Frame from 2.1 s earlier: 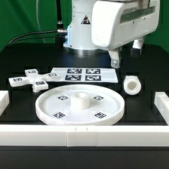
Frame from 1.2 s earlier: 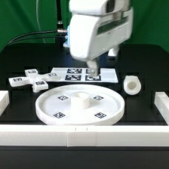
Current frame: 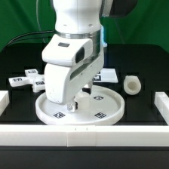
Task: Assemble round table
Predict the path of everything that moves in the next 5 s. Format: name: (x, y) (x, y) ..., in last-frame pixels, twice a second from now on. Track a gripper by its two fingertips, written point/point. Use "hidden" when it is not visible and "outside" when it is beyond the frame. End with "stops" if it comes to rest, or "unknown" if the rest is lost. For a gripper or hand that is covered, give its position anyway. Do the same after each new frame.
white round tabletop: (80, 106) (82, 106) (88, 107) (105, 110) (114, 111) (116, 111) stops
gripper: (73, 110)/(86, 96) (76, 107)/(83, 98) (83, 108)/(90, 99) (103, 111)/(107, 102) (112, 112)/(116, 103) (114, 113)/(118, 102) (111, 107)/(117, 93) (105, 81)/(118, 73) (100, 81)/(119, 74) (109, 78)/(136, 75) (114, 77)/(141, 77)

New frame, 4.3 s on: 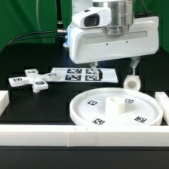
white cylindrical table leg: (132, 84) (132, 84) (132, 84) (132, 84) (132, 84) (132, 84) (132, 84) (132, 84) (132, 84) (132, 78) (133, 65)
gripper: (101, 79)/(127, 74) (111, 77)/(139, 76) (115, 77)/(143, 77) (116, 76)/(142, 76) (116, 76)/(142, 76) (119, 78)/(145, 78) (121, 82)/(147, 82) (120, 86)/(146, 87) (125, 87)/(141, 87) (125, 76)/(141, 76) (126, 67)/(143, 66)

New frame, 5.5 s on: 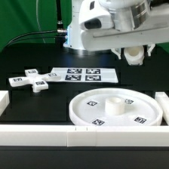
white cylindrical table leg: (134, 55) (134, 62) (130, 64) (124, 69) (120, 73) (120, 75) (118, 78) (116, 82) (115, 85) stops
gripper: (126, 61)/(144, 59) (125, 63)/(144, 61) (120, 63)/(140, 60) (112, 67)/(132, 65) (111, 67)/(131, 65) (110, 70)/(130, 68) (108, 73)/(128, 71) (106, 76)/(126, 75) (105, 80)/(125, 78) (101, 76)/(132, 73) (102, 66)/(134, 63)

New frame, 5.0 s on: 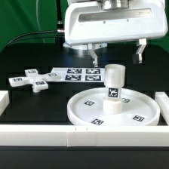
gripper: (102, 66)/(134, 63) (103, 69)/(134, 65) (102, 68)/(133, 63) (104, 73)/(134, 69) (99, 75)/(128, 71) (100, 77)/(127, 73) (105, 77)/(123, 74) (106, 77)/(126, 76) (108, 76)/(123, 78) (111, 75)/(121, 78) (117, 75)/(118, 80)

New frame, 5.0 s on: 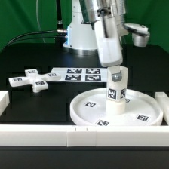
gripper: (117, 75)/(118, 80) (122, 75)/(115, 80) (120, 73)/(118, 82) (113, 74)/(127, 80) (108, 76)/(134, 78) (104, 79)/(135, 76) (102, 81)/(132, 74) (108, 82)/(133, 74) (107, 83)/(124, 74) (117, 83)/(121, 74) (121, 84)/(116, 74)

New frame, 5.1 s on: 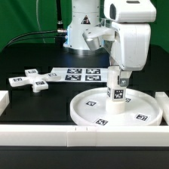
gripper: (122, 84)/(115, 74) (121, 85)/(112, 75) (119, 83)/(114, 77) (115, 83)/(119, 77) (112, 82)/(123, 77) (108, 81)/(126, 79) (108, 80)/(127, 80) (109, 78)/(126, 81) (110, 77)/(127, 82) (108, 77)/(136, 80) (103, 80)/(134, 78)

